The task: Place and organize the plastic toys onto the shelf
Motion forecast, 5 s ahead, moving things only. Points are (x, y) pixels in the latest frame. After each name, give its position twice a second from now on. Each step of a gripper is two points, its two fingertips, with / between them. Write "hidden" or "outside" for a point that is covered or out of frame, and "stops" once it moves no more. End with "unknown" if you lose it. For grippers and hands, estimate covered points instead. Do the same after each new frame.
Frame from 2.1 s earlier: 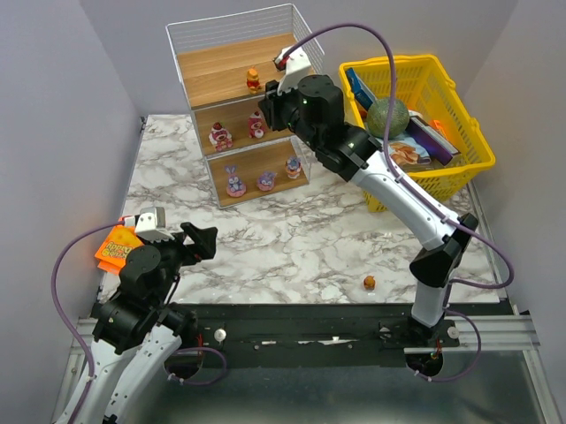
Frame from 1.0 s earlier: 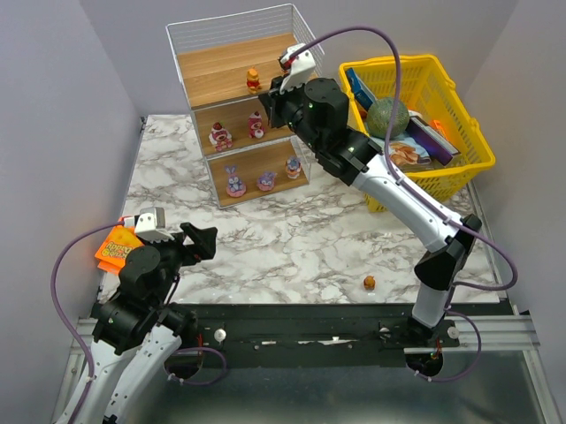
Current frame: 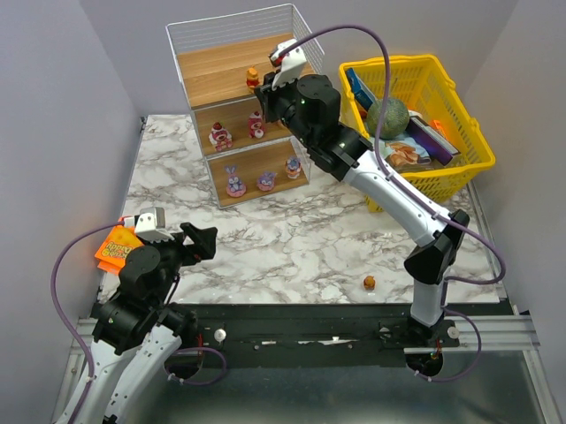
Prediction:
orange bear figurine: (369, 283) (369, 283) (369, 283) (369, 283) (369, 283) (369, 283) hidden hidden hidden hidden (293, 259)
robot's right gripper: (254, 88)/(254, 88) (252, 88)/(252, 88) (277, 83)/(278, 83) (341, 190)/(366, 191) (356, 244)/(382, 252) (357, 270)/(381, 278) (358, 278)/(373, 282) (334, 269)/(345, 270) (289, 255)/(300, 254) (281, 257)/(301, 253) (283, 253)/(306, 245)

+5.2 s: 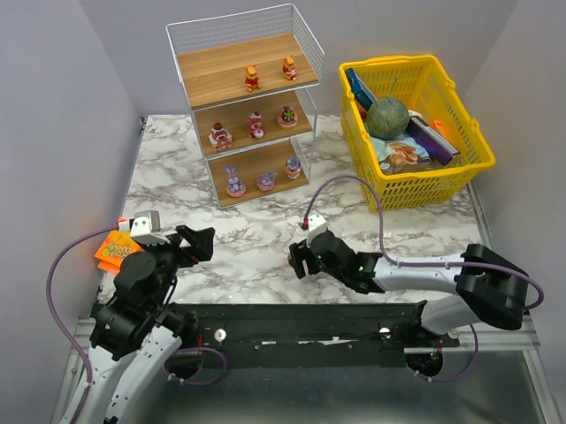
orange bear figurine: (293, 259) (293, 259) (292, 256) (286, 250) (277, 232) (250, 169) (231, 123) (224, 106) (217, 97) (214, 94) (214, 92)
robot's right gripper: (289, 260)/(309, 248) (283, 266)/(300, 252) (287, 266)/(302, 254) (285, 260)/(293, 254) (268, 233)/(278, 228) (240, 169)/(252, 164) (225, 132)/(238, 126) (219, 106)/(232, 99) (205, 105)/(217, 98) (206, 99)/(218, 92) (207, 96)/(219, 90)

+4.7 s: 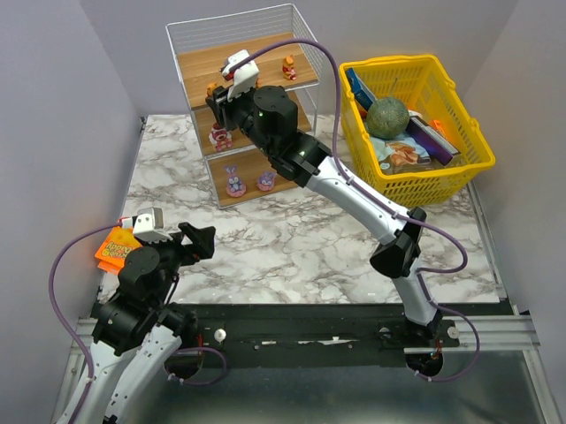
robot's right gripper: (207, 98)/(219, 92) (209, 94)/(220, 88) (208, 99)/(221, 91) (206, 101)/(223, 89) (206, 102)/(227, 87) (207, 105)/(228, 91) (218, 105)/(233, 94) (224, 95)/(233, 89) (223, 91)/(231, 87) stops

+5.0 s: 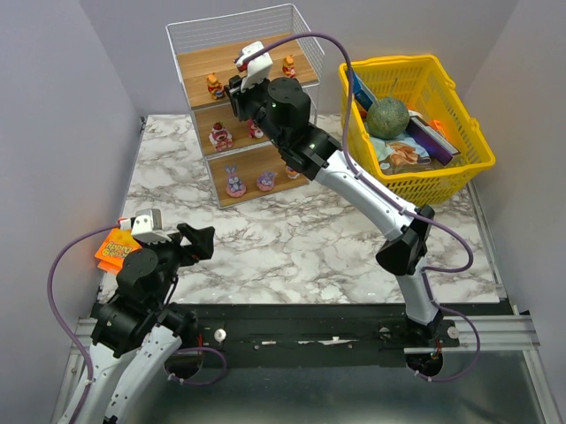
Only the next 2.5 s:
robot's right gripper: (221, 87)/(229, 83) (219, 90)/(225, 86) (219, 91)/(224, 88) (234, 84)/(250, 75) (307, 176)/(339, 161) (337, 217)/(366, 210)

